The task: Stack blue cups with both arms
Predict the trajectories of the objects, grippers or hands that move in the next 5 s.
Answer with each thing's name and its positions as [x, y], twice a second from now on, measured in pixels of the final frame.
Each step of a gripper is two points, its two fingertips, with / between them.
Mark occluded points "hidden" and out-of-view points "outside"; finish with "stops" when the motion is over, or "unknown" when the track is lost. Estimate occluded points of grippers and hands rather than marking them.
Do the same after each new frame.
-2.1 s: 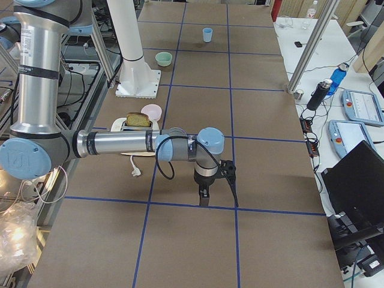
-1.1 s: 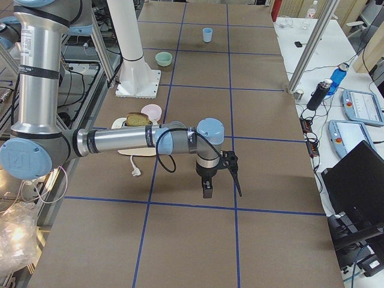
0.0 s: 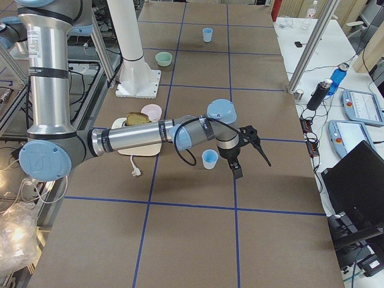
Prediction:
light blue cup: [208, 35] [208, 35] [208, 35] [207, 34] [207, 33] [207, 38] [207, 54] [207, 70] [207, 81] stops
robot's left gripper: outside [220, 12]/[217, 16] [215, 23]/[213, 27] [211, 29]/[209, 33] [208, 30]/[208, 30] [213, 29]/[213, 29] [217, 46]/[217, 46] [212, 69]/[212, 70] [207, 75]/[207, 76] [206, 77]/[206, 77] [210, 67]/[208, 72]

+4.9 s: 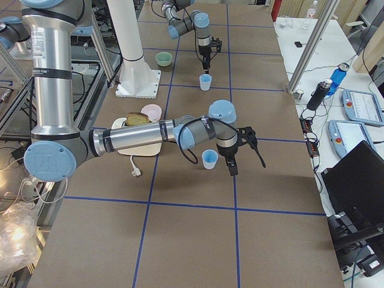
light blue cup: [209, 159] [209, 159] [209, 159] [209, 159] [209, 159] [209, 159] [209, 159] [215, 145] [224, 117] [224, 95] [216, 82]
robot's left gripper: [209, 70]/[207, 74] [218, 43]/[215, 50] [231, 11]/[226, 18] outside outside outside outside outside outside outside outside
robot's right gripper: [228, 157]/[234, 174] [228, 150]/[233, 167] [227, 128]/[229, 144] [221, 129]/[223, 144] [213, 145]/[218, 160] [211, 157]/[216, 171] [212, 162]/[213, 167] [216, 152]/[217, 152] [229, 117]/[229, 117] [225, 82]/[225, 82] [212, 67]/[212, 67]

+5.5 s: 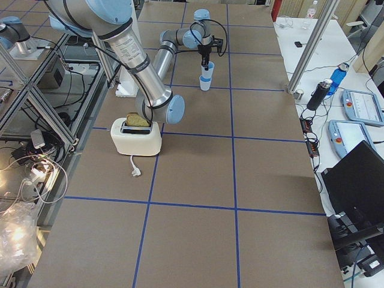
light blue cup: [208, 70] [207, 74] [206, 78] stops
robot's right gripper: [207, 71]/[207, 71] [204, 75]/[204, 76] [207, 71]/[206, 76] [229, 77]/[230, 87] [243, 116]/[249, 130] [221, 164]/[224, 184] [201, 184]/[200, 205] stops

